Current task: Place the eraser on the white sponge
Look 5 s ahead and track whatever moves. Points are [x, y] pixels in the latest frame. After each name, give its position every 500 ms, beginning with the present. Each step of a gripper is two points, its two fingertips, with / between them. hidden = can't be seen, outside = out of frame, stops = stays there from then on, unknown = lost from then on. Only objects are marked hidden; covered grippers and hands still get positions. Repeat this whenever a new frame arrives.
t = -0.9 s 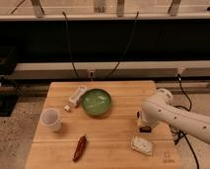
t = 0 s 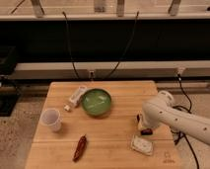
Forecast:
robot's right gripper: [148, 131]/[146, 131] [149, 133]/[147, 133] [149, 133]/[147, 134] [149, 134]/[148, 134] [149, 135]/[148, 135] [149, 135]/[148, 136] [151, 135]/[147, 137] [151, 136]/[147, 137] [151, 136]/[147, 138] [155, 134]/[144, 141] [155, 134]/[144, 142]

